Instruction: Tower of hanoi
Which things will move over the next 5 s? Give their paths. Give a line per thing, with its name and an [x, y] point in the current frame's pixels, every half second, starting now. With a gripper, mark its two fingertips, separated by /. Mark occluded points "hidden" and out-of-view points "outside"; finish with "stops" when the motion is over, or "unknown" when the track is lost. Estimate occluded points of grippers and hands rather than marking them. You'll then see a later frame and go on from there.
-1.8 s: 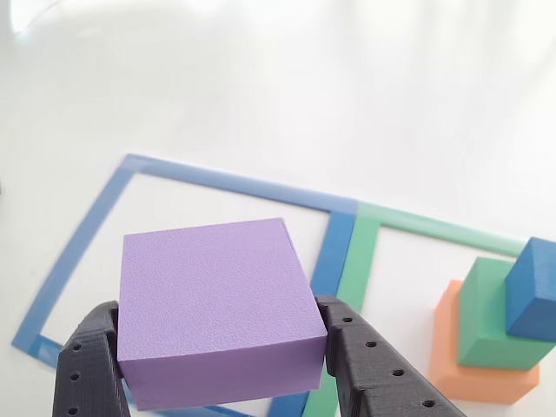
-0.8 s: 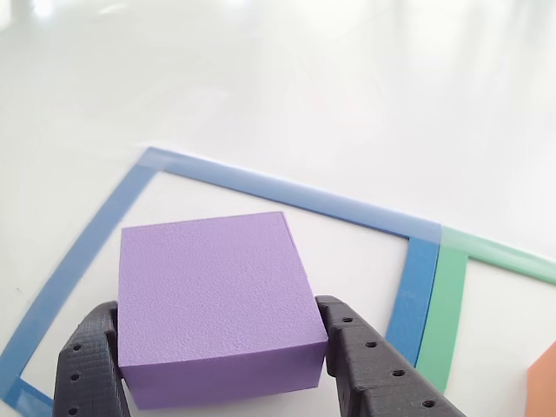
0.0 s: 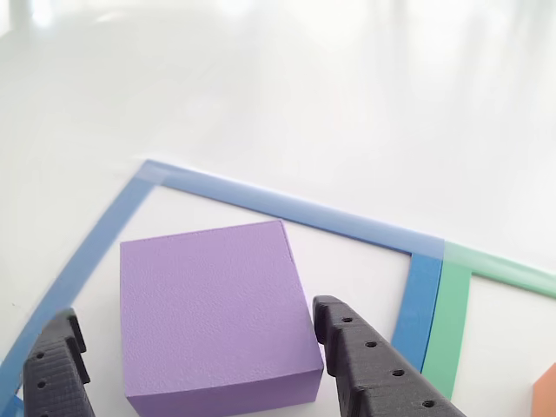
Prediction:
large purple block: [219, 321] [216, 375] [201, 381] [169, 318] [137, 255] [92, 251] [42, 293] [10, 349] hidden hidden hidden
small blue cube: hidden hidden hidden hidden [289, 223] [262, 235] [217, 264] [187, 321] [188, 326] [199, 330] [226, 334]
green cube: hidden hidden hidden hidden [281, 228] [255, 242] [212, 276] [183, 341] [183, 352] [193, 359] [216, 363]
black robot gripper: [67, 313]/[321, 301] [121, 306]/[321, 301] [164, 302]/[321, 301] [190, 301]/[321, 301] [216, 301]/[321, 301] [159, 306]/[321, 301] [56, 317]/[321, 301] [7, 329]/[321, 301] [6, 329]/[321, 301] [10, 328]/[321, 301] [23, 324]/[321, 301]

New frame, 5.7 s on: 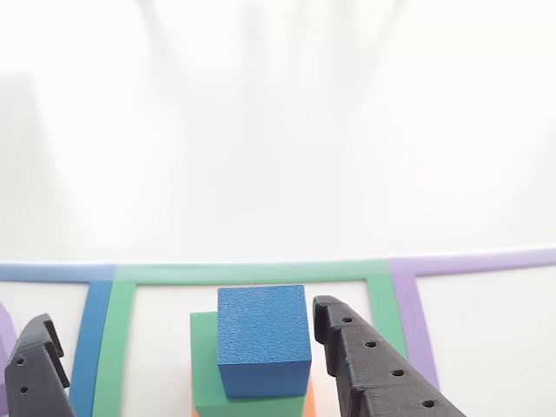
large purple block: [4, 358] [7, 357] [9, 355] [16, 363] [29, 383] [96, 288] [194, 217] [239, 202] [232, 225] [227, 287] [246, 330]
small blue cube: [264, 341] [267, 337] [270, 333] stops
green cube: [248, 367] [252, 365] [256, 363] [263, 373] [273, 402] [294, 304] [365, 254] [428, 262] [505, 304] [532, 360] hidden
black robot gripper: [43, 318]/[321, 301] [110, 311]/[322, 301] [178, 305]/[323, 301] [218, 301]/[324, 301] stops

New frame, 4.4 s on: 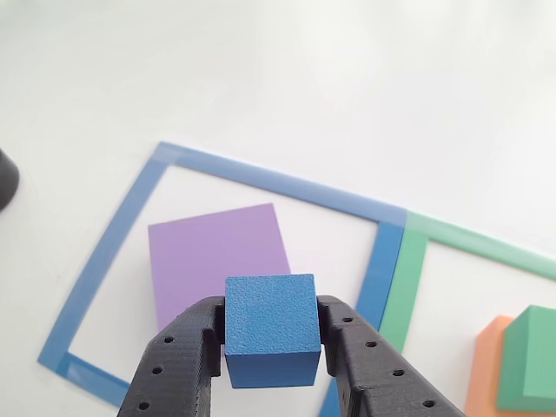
large purple block: [223, 278] [243, 321] [258, 357] [258, 363] [259, 378] hidden [228, 292] [168, 251] [98, 259] [34, 284] [7, 324]
small blue cube: [272, 331] [272, 331] [272, 332] [271, 343] [269, 375] hidden [228, 287] [161, 241] [86, 247] [20, 276] [1, 332]
green cube: [532, 360] hidden hidden hidden hidden hidden [413, 336] [332, 262] [269, 254] [218, 274] [203, 334]
black robot gripper: [218, 301]/[324, 301] [218, 301]/[324, 301] [217, 301]/[324, 301] [199, 301]/[321, 301] [139, 302]/[321, 301] [202, 301]/[321, 301] [270, 304]/[321, 301] [256, 303]/[321, 301] [149, 312]/[321, 301] [42, 321]/[321, 301] [30, 322]/[321, 301]

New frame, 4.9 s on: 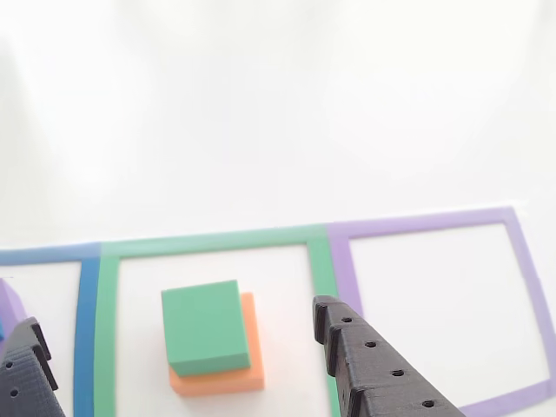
large purple block: [9, 320] [2, 342] hidden [1, 337] hidden [3, 349] [3, 365] [3, 362] [8, 361] [46, 319] [80, 232]
small blue cube: [1, 332] hidden hidden hidden hidden hidden hidden hidden hidden [31, 312] [69, 223]
green cube: [205, 328] [195, 361] [199, 341] [228, 339] [227, 323] [246, 327] [246, 341] [248, 334] [255, 331] stops
black robot gripper: [31, 321]/[321, 301] [26, 322]/[321, 301] [26, 322]/[321, 301] [26, 322]/[321, 301] [26, 322]/[321, 301] [39, 319]/[321, 301] [103, 307]/[321, 301] [166, 301]/[322, 301] [182, 301]/[324, 301] stops

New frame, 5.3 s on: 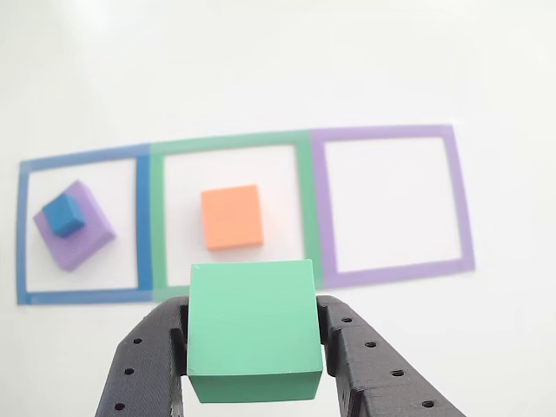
large purple block: [75, 225] [6, 318] hidden hidden hidden hidden hidden hidden hidden [47, 149] [94, 151]
small blue cube: [63, 215] hidden hidden hidden hidden hidden hidden hidden hidden [31, 136] [83, 135]
green cube: [255, 331] [255, 331] [255, 331] [255, 331] [255, 331] [255, 331] [255, 331] [253, 351] [236, 389] [367, 196] [465, 170]
black robot gripper: [182, 301]/[324, 301] [182, 301]/[324, 301] [182, 301]/[324, 301] [182, 301]/[324, 301] [182, 301]/[324, 301] [182, 301]/[324, 301] [182, 301]/[324, 301] [109, 306]/[321, 301] [193, 301]/[321, 301] [248, 303]/[321, 301] [234, 302]/[321, 301]

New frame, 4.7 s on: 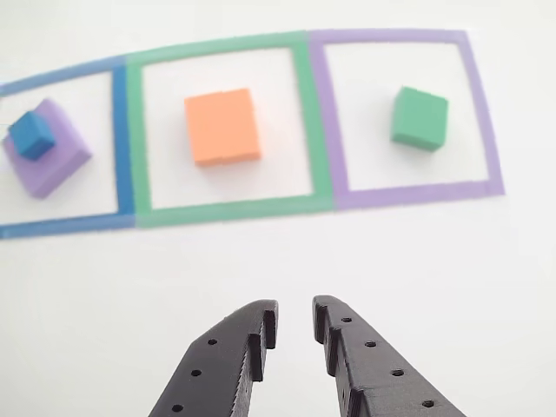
large purple block: [47, 149] [126, 152] [165, 240] [188, 312] [189, 344] [198, 357] [217, 363] [233, 367] [234, 364] [238, 358] [238, 359]
small blue cube: [31, 136] [118, 134] [159, 216] [184, 280] [185, 311] [197, 328] [220, 340] [238, 349] [239, 344] [242, 330] [248, 331]
green cube: [420, 119] [495, 204] [545, 339] hidden hidden hidden hidden hidden hidden hidden hidden
black robot gripper: [270, 304]/[321, 301] [210, 301]/[321, 301] [78, 314]/[321, 301] [30, 321]/[321, 301] [21, 324]/[321, 301] [18, 325]/[321, 301] [18, 325]/[321, 301] [18, 325]/[321, 301] [33, 322]/[321, 301] [108, 307]/[321, 301] [182, 301]/[322, 301]

